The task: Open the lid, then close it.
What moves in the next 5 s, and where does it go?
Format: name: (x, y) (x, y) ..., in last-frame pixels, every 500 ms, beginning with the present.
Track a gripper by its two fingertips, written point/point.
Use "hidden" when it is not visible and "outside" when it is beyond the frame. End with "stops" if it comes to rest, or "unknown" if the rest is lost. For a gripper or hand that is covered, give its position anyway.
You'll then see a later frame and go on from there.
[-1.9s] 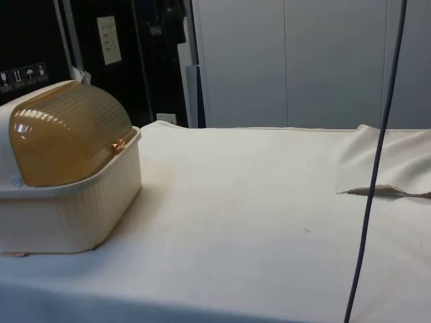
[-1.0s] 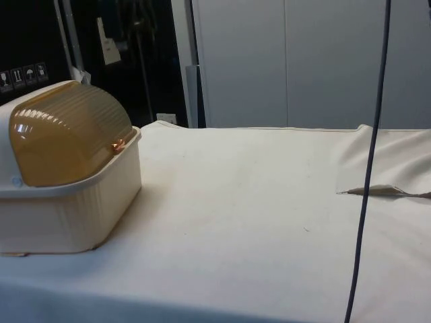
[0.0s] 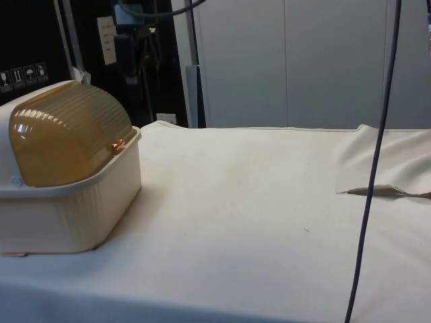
translucent amber lid: (70, 135) (70, 135) (70, 135) (70, 135) (70, 135) (70, 135) (69, 134) (68, 134) (64, 132) (56, 128) (53, 125)
black robot gripper: (135, 100)/(151, 87) (135, 116)/(150, 102) (134, 130)/(148, 115) (129, 137)/(143, 124) (127, 145)/(140, 132) (126, 149)/(137, 137) (125, 149)/(132, 141) (125, 149)/(128, 145) (120, 148)/(124, 144) (112, 137)/(116, 134) (100, 130)/(104, 127)

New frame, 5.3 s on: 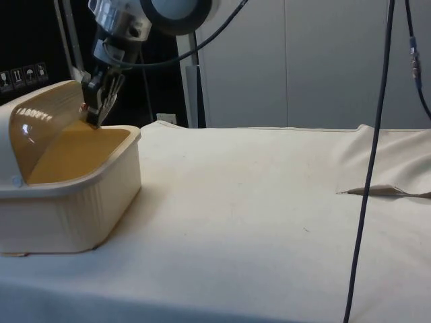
translucent amber lid: (53, 123) (47, 120) (41, 119) stops
black robot gripper: (92, 126)/(97, 124) (78, 112)/(83, 110) (60, 94)/(65, 92) (44, 72)/(49, 70) (31, 44)/(36, 42) (26, 31)/(31, 29) (23, 26)/(30, 25) (16, 26)/(37, 22) (8, 32)/(38, 27) (4, 44)/(33, 37) (12, 53)/(30, 50)

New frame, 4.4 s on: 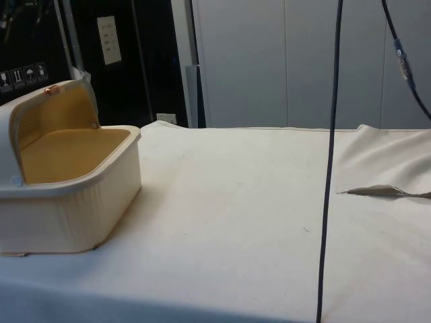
translucent amber lid: (39, 119) (39, 119) (39, 119) (39, 119) (39, 119) (40, 119) (46, 119) (52, 121) (59, 125) (70, 135) (70, 135)
black robot gripper: (2, 42)/(33, 35) (10, 52)/(31, 47) (19, 61)/(28, 59) (30, 73)/(36, 72) (39, 84)/(45, 83) (44, 90)/(51, 89) (58, 92)/(63, 90) (75, 99)/(80, 97) (93, 108)/(98, 105) (108, 119)/(113, 116) (122, 125)/(127, 122)

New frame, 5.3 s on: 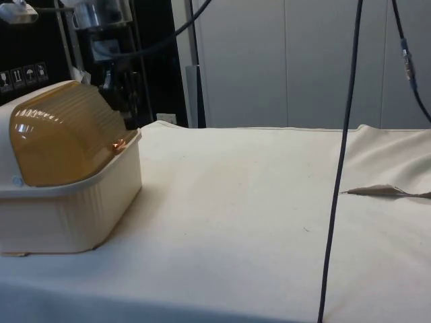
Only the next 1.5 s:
black robot gripper: (131, 129)/(135, 126) (152, 124)/(156, 122) (164, 124)/(168, 121) (156, 124)/(170, 111)

